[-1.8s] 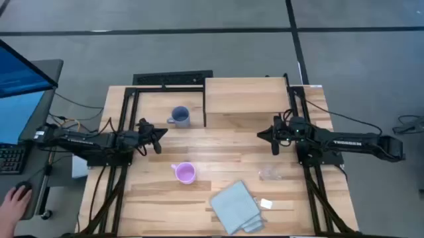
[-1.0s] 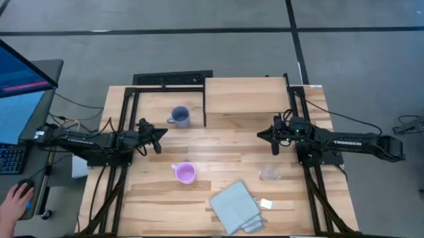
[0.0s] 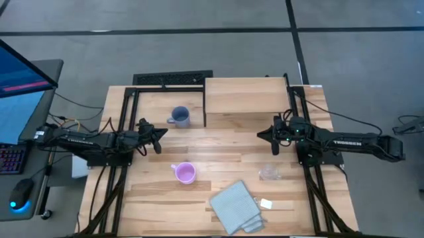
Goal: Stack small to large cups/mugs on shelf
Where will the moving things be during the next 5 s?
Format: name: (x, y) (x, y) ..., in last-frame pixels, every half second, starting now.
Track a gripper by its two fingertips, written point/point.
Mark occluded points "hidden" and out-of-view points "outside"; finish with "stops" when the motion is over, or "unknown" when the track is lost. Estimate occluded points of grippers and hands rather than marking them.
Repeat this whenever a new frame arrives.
robot's left gripper: (168, 130)/(168, 130) (168, 130)/(168, 130) (168, 130)/(168, 130) (168, 130)/(168, 130) (169, 129)/(169, 129) (168, 129)/(168, 129) (169, 130)/(169, 130) (169, 123)/(171, 127) (164, 114)/(166, 120) (175, 113)/(177, 119) (182, 111)/(183, 116)

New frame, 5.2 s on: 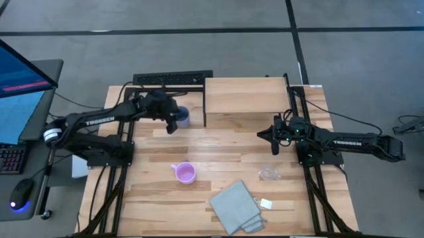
blue-gray mug: (180, 117) (180, 117) (177, 117) (176, 117) (178, 116) (178, 103) (188, 90) (206, 87) (217, 92) stops
robot's left gripper: (182, 112)/(184, 117) (183, 119)/(184, 124) (181, 119)/(182, 122) (181, 120)/(181, 120) (183, 119)/(183, 119) (184, 106)/(184, 107) (189, 94)/(189, 94) (213, 90)/(213, 90) (222, 98)/(222, 99) stops

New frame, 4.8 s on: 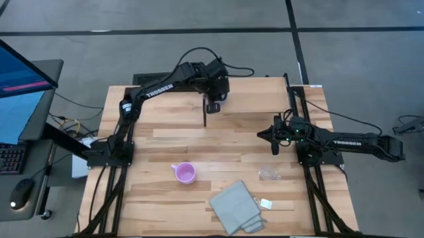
robot's left gripper: (221, 97)/(221, 98) (223, 98)/(223, 98) (222, 98)/(222, 100) (223, 96)/(223, 101) (222, 88)/(222, 95) (214, 92)/(214, 98) (205, 74)/(206, 82) (199, 67)/(200, 75) (188, 75)/(188, 80) (177, 106)/(178, 110) (180, 128)/(180, 132)

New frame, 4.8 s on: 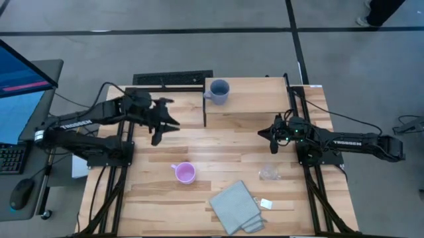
robot's left gripper: (180, 125)/(179, 129) (180, 129)/(180, 133) (178, 127)/(178, 137) (177, 127)/(178, 138) (176, 129)/(177, 139) (179, 148)/(180, 159) (183, 155)/(183, 166) (186, 160)/(187, 170) (186, 161)/(188, 170) (185, 163)/(186, 168) (185, 166)/(185, 166)

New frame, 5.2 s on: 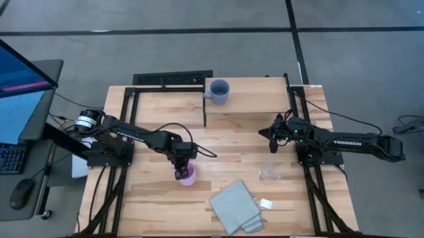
lilac mug: (185, 174) (194, 161) (207, 133) (216, 133) (226, 145) (231, 150) (233, 153) (233, 155) (231, 157) (231, 163) (231, 163)
robot's left gripper: (185, 164)/(186, 164) (195, 152)/(195, 152) (208, 121)/(208, 121) (215, 123)/(215, 123) (228, 136)/(228, 136) (231, 149)/(231, 149) (233, 147)/(233, 147) (235, 148)/(235, 149) (231, 152)/(231, 152) (232, 155)/(232, 155) (232, 155)/(232, 157)

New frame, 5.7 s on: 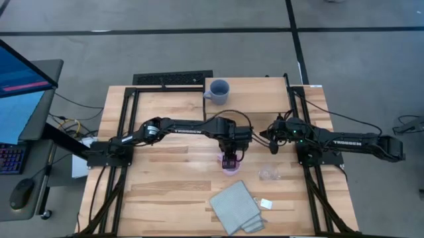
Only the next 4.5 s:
robot's left gripper: (232, 152)/(232, 160) (231, 123)/(232, 132) (202, 104)/(205, 111) (174, 107)/(178, 112) (171, 117)/(174, 122) (169, 120)/(171, 125) (169, 122)/(171, 127) stops
robot's right gripper: (259, 135)/(260, 133) (259, 134)/(260, 133) (258, 133)/(259, 131) (255, 129)/(255, 128) (244, 137)/(243, 129) (233, 149)/(232, 142) (229, 160)/(229, 154) (228, 156)/(228, 150) (230, 152)/(231, 146) (233, 154)/(234, 148)

